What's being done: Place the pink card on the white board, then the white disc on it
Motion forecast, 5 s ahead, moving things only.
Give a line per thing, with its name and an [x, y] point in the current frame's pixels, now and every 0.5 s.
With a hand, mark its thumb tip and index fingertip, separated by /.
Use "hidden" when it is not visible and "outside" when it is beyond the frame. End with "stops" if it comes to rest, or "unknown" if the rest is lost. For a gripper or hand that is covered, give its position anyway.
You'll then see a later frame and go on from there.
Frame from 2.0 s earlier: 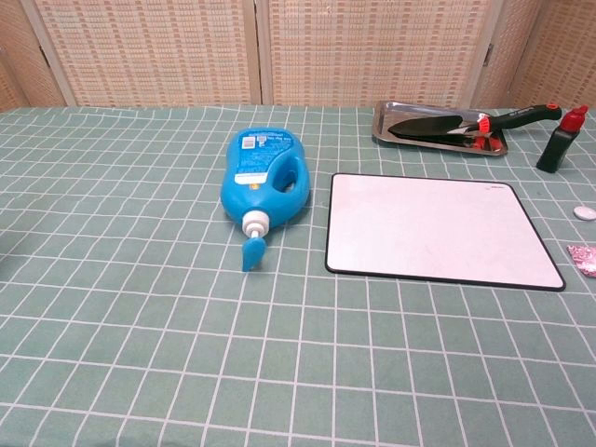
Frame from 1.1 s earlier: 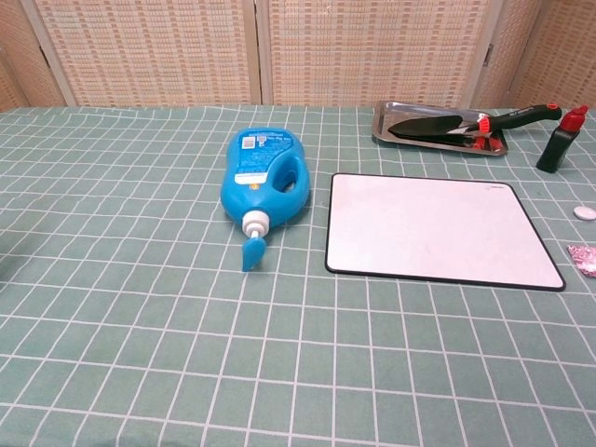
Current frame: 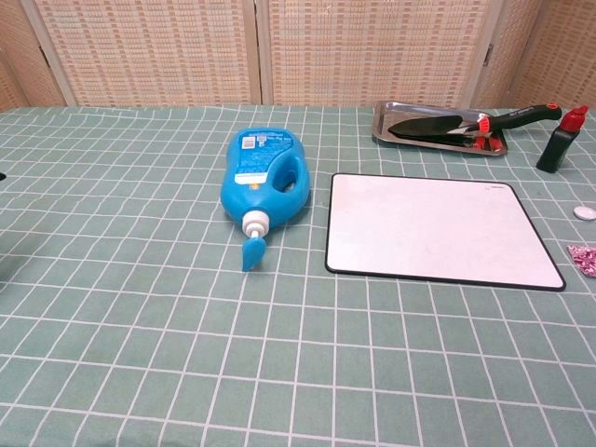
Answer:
pink patterned card: [593, 262] [593, 262] [593, 262] [593, 262] [593, 262] [594, 262] [591, 258] [549, 214] [461, 202] [448, 215] [447, 223]
right robot hand: outside outside outside outside outside outside outside [575, 228]/[551, 197] [481, 214]/[464, 187] [478, 220]/[457, 190] [520, 202]/[492, 162]

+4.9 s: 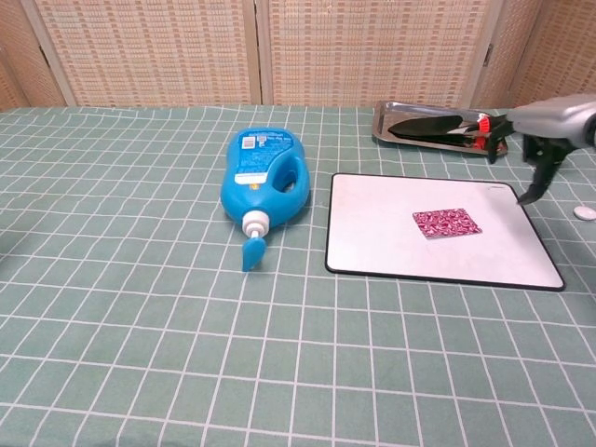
white disc: [585, 213] [585, 213] [585, 213] [585, 213] [585, 213] [585, 213] [581, 210] [544, 203] [480, 206] [455, 215] [452, 218]
right robot hand: [520, 202]/[492, 162] outside [594, 216]/[593, 195] [594, 218]/[589, 199] [593, 223]/[582, 203] [588, 223]/[579, 205] [581, 219]/[573, 202] [544, 212]/[536, 195] [482, 216]/[472, 198] [457, 224]/[447, 205] [466, 217]/[445, 187]

